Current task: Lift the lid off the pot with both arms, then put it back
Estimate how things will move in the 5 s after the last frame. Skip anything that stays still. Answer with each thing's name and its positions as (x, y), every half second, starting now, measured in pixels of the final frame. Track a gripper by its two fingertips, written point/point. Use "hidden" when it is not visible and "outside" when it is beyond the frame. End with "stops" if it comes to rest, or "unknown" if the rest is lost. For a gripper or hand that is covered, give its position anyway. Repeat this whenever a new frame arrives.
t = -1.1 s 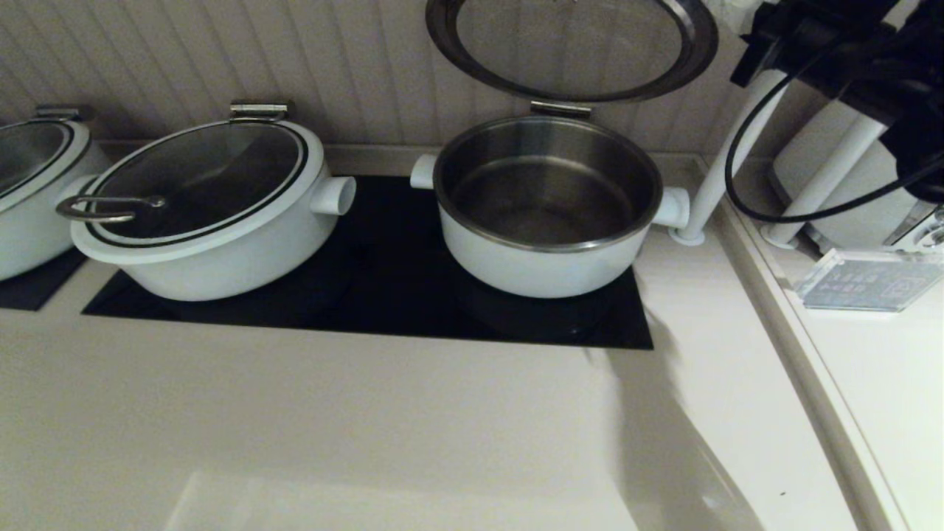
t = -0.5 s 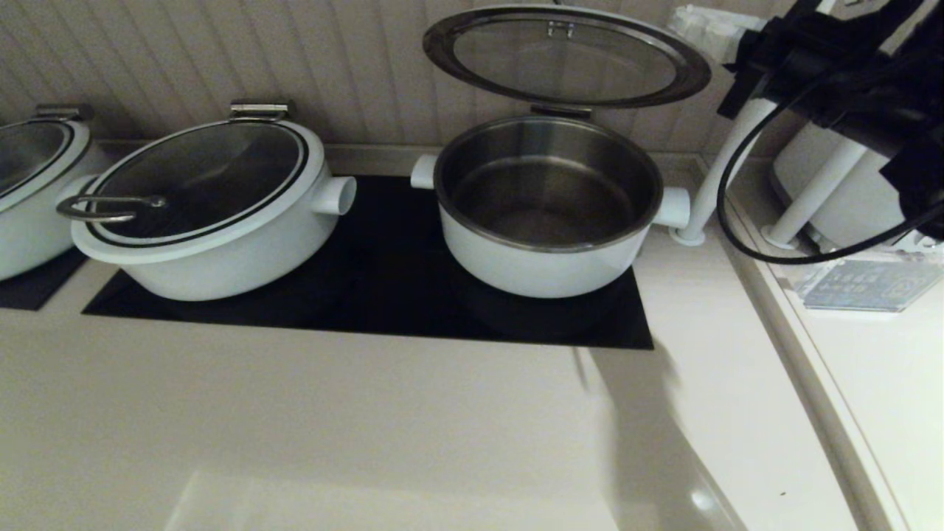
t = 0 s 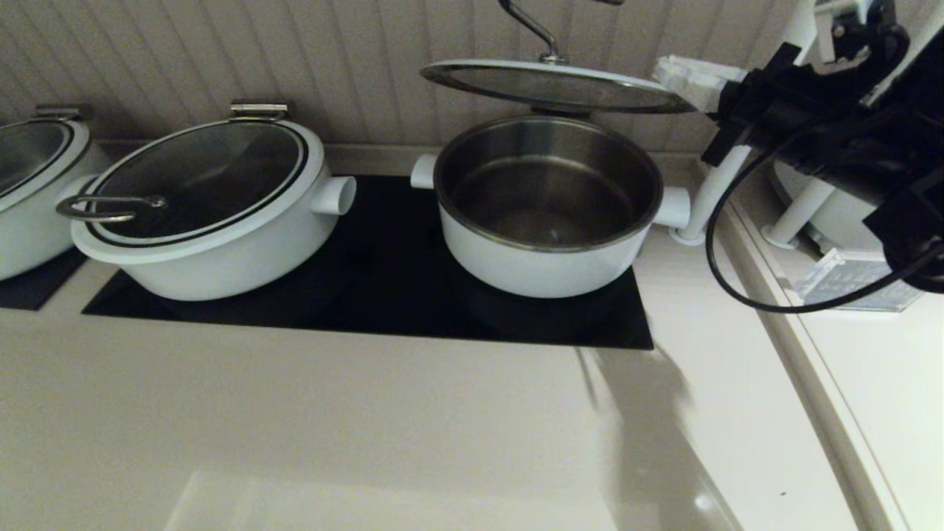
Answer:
glass pot lid with white rim: (559, 83) (554, 100) (550, 115) (549, 132) (549, 149) (547, 165) (546, 177) stops
robot's right gripper: (649, 67)/(651, 65) (641, 104)/(643, 102) (634, 118)/(636, 116) (627, 143)/(628, 141) (624, 176)/(625, 173) (614, 193)/(615, 191) (604, 211)/(605, 209) (595, 228)/(596, 227) (608, 214)/(609, 212) (706, 210)/(709, 208) (852, 363)/(855, 361)

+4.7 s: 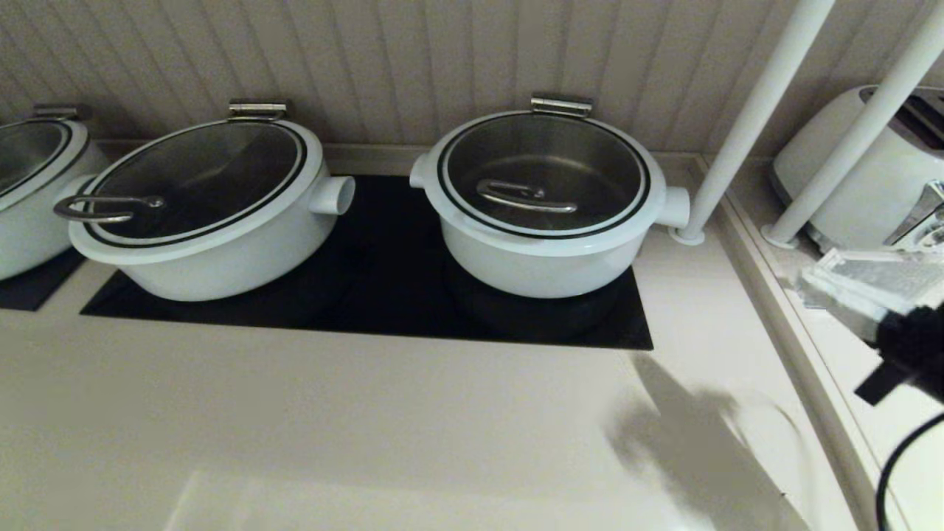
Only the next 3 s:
robot's right gripper: (788, 276)/(791, 274) (900, 429)/(903, 427) outside outside stops

